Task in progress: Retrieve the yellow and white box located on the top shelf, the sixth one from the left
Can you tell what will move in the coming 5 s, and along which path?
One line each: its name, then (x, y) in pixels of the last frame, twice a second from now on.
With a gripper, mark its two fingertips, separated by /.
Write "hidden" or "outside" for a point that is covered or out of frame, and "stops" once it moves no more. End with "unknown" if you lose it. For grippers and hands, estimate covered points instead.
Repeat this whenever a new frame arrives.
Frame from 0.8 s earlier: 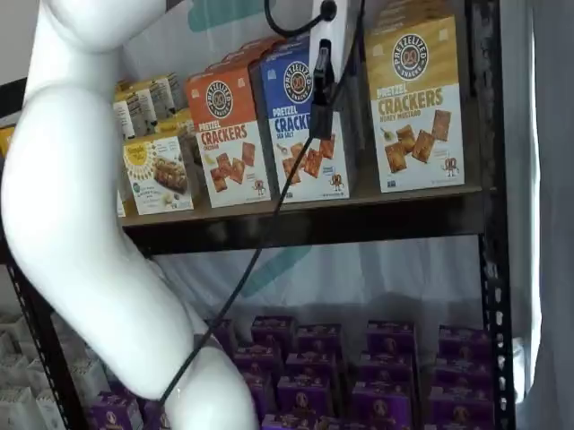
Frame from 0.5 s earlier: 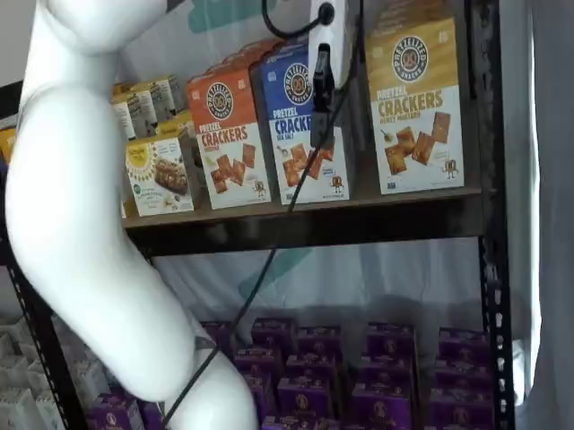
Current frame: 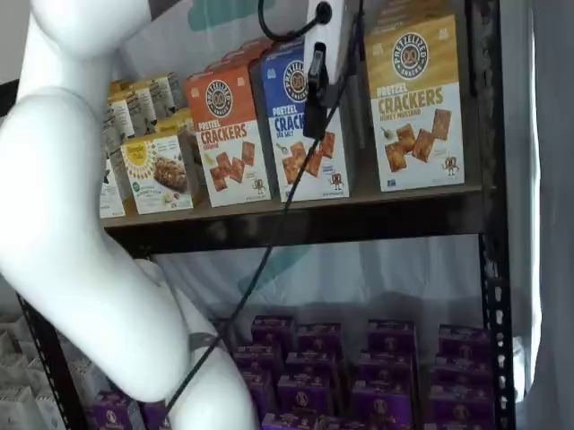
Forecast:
white gripper with black fingers: (314, 136)/(323, 128) (313, 111)/(323, 106) (322, 93)/(331, 91) (341, 79)/(349, 78) (359, 69)/(366, 70) (371, 64)/(379, 66) (381, 61)/(387, 64) (388, 60)/(395, 64) (393, 63)/(398, 65) (390, 67)/(396, 67) (389, 69)/(395, 67)

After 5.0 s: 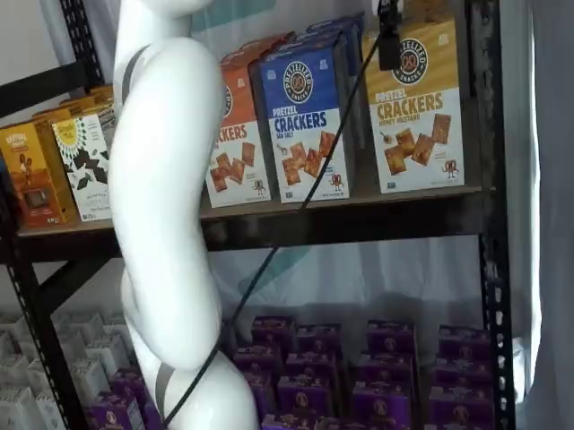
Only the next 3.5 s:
yellow and white pretzel crackers box: (414, 108) (414, 109) (414, 110) (413, 111) (412, 112) (409, 112) (402, 113) (396, 116)
white gripper with black fingers: (389, 69)/(395, 67) (389, 68)/(394, 65) (390, 65)/(394, 62) (390, 63)/(394, 60) (388, 63)/(393, 60) (385, 62)/(389, 60) (377, 63)/(382, 60) (370, 66)/(375, 64)

